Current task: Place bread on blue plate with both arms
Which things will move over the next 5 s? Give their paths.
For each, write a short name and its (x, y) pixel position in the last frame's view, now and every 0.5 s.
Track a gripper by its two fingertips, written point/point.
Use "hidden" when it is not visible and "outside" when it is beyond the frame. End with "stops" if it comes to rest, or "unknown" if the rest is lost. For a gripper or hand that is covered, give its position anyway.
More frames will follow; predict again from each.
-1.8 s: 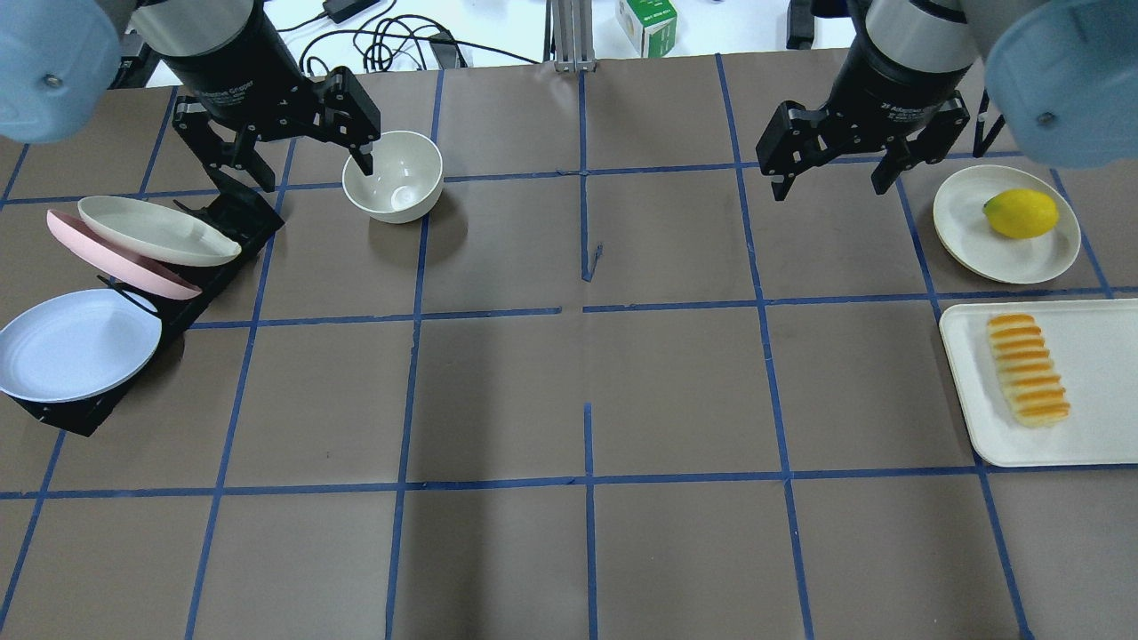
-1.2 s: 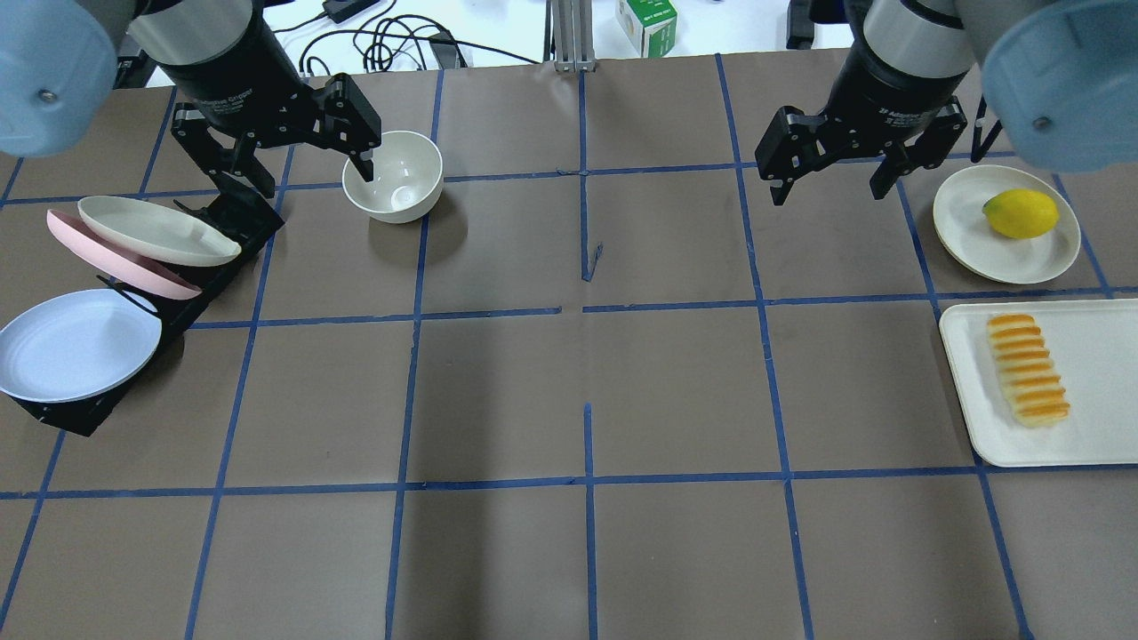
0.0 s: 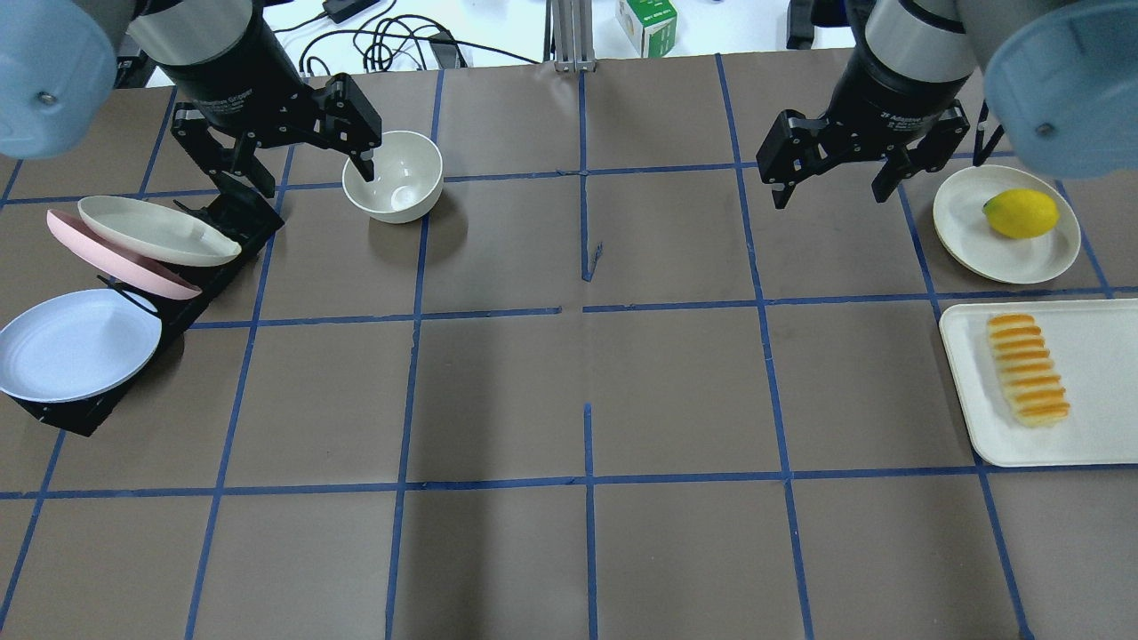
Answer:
robot's left gripper: (275, 193)/(366, 176) (275, 194)/(366, 177) (275, 194)/(366, 177) (275, 193)/(366, 177) (276, 193)/(366, 177) (276, 193)/(366, 176) (276, 192)/(366, 176) (271, 192)/(362, 175) (187, 194)/(281, 173) (54, 217)/(148, 180) outside/(26, 211)
robot's right gripper: (779, 201)/(871, 196) (778, 202)/(870, 197) (779, 199)/(871, 194) (779, 201)/(870, 196) (780, 202)/(872, 197) (784, 194)/(876, 188) (843, 196)/(936, 188) (988, 246)/(1077, 237) (1035, 313)/(1113, 303) (1020, 342)/(1094, 333) (1022, 356)/(1093, 351)

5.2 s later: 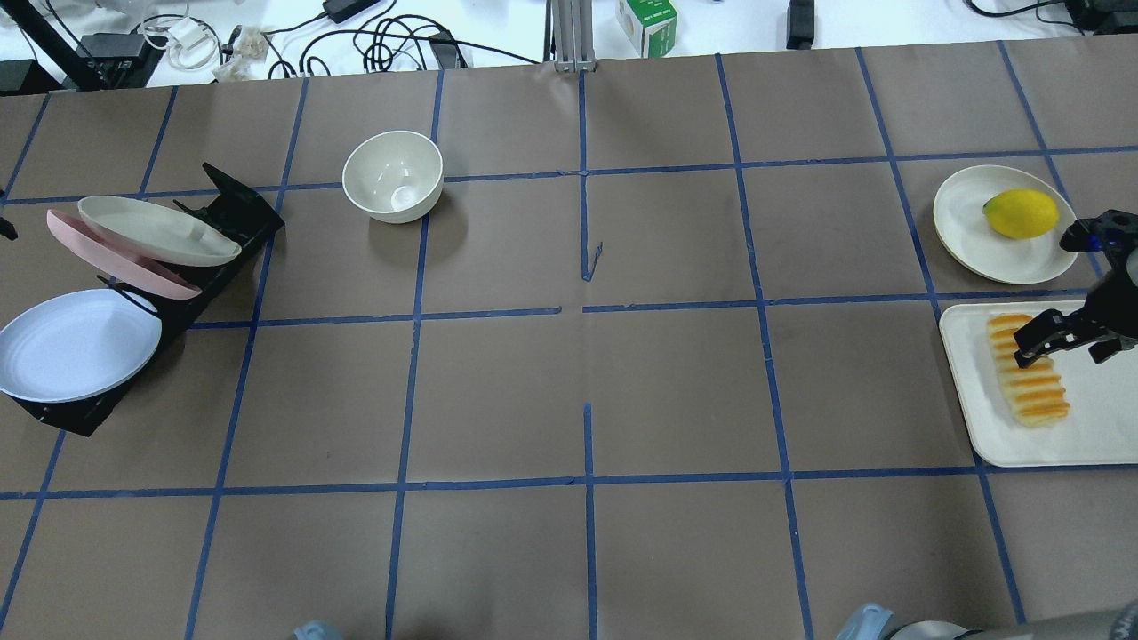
robot's left gripper: outside/(3, 241) outside outside/(6, 343) outside/(15, 355) outside/(8, 375) outside/(9, 378) outside outside outside outside outside

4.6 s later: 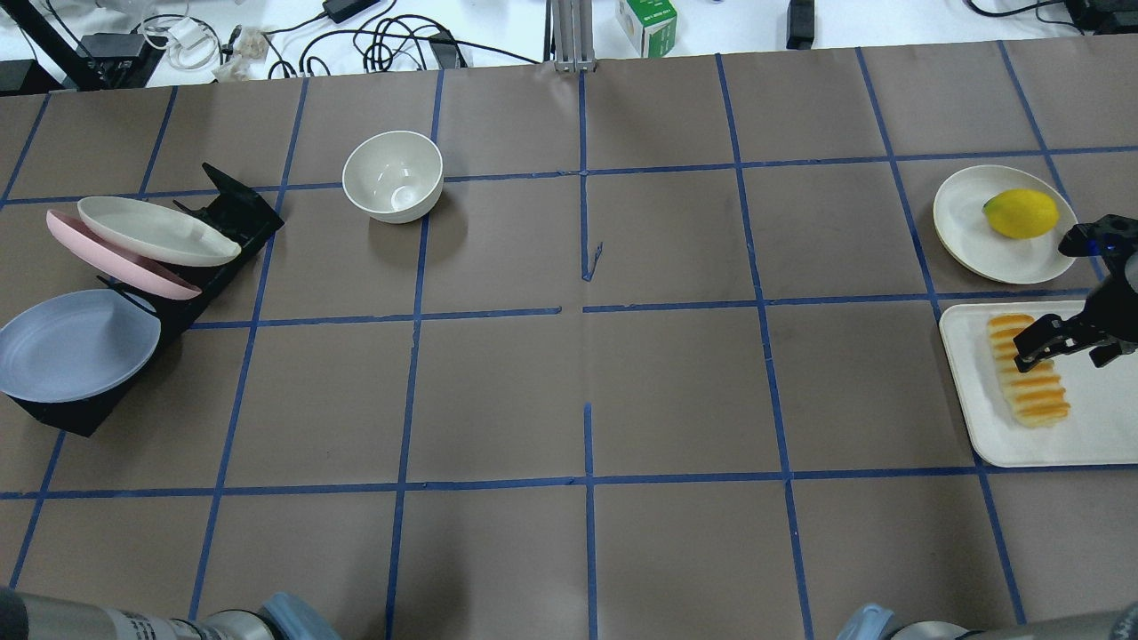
blue plate: (76, 345) (76, 345) (76, 345) (74, 347) (66, 349) (23, 337) (61, 289) (243, 224) (462, 224) (565, 254) (597, 293)
striped bread loaf: (1028, 368) (1028, 368) (1028, 368) (1026, 369) (1026, 368) (1037, 355) (1053, 337) (1064, 311) (1074, 267) (1047, 237) (969, 225)
robot's left gripper: outside outside outside/(12, 371) outside outside outside outside (149, 228)/(149, 228) (391, 239)/(391, 239) (510, 261)/(510, 261) (534, 301)/(540, 300)
robot's right gripper: (1022, 365)/(1092, 361) (1005, 378)/(1071, 374) (994, 388)/(1059, 385) (998, 388)/(1057, 387) (1017, 390)/(1030, 390) (1027, 379)/(1039, 379) (1048, 359)/(1057, 358) (1060, 337)/(1069, 336) (1072, 289)/(1082, 288) (1079, 252)/(1089, 251) (978, 240)/(987, 240)

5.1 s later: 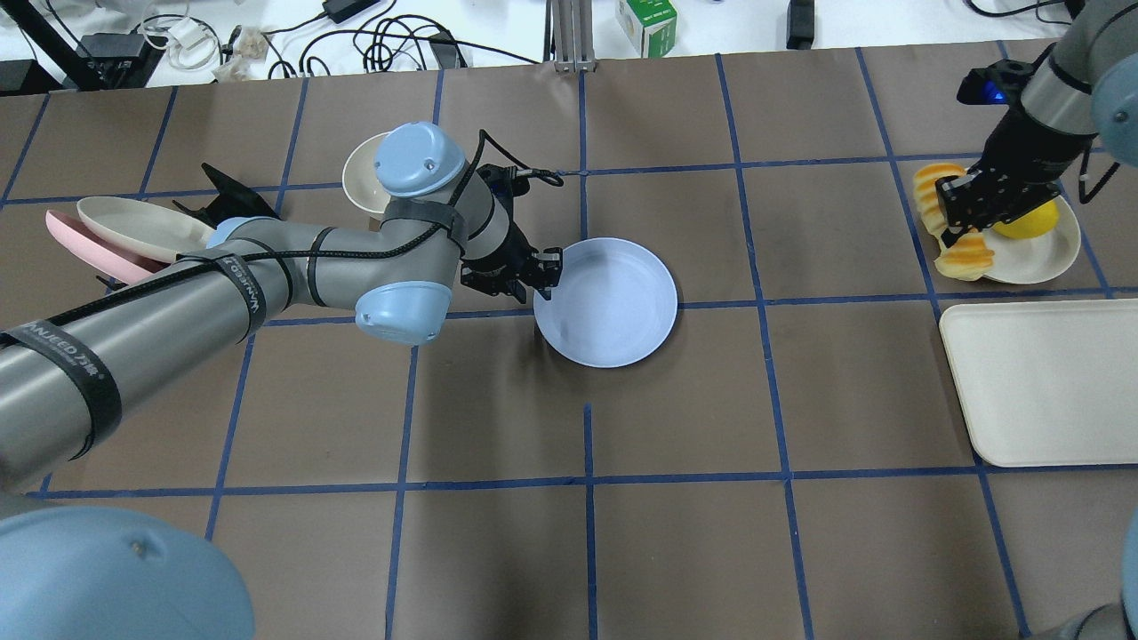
striped bread loaf: (951, 222) (810, 234) (670, 246) (607, 276) (598, 302) (612, 295) stops
robot's left gripper: (529, 298)/(544, 295) (462, 242)/(523, 240) (377, 229)/(462, 231) (303, 207)/(397, 205) (284, 196)/(379, 192) (282, 193)/(377, 188) (290, 187)/(385, 183) (290, 187)/(385, 183) (294, 188)/(389, 183) (290, 178)/(384, 170) (283, 177)/(379, 170)
robot's right gripper: (952, 242)/(961, 242) (815, 234)/(823, 233) (663, 258)/(671, 256) (597, 297)/(604, 297) (586, 321)/(601, 322) (571, 275)/(626, 279) (640, 192)/(713, 197) (727, 145)/(820, 143) (775, 150)/(869, 140) (774, 154)/(869, 149) (772, 154)/(866, 152)

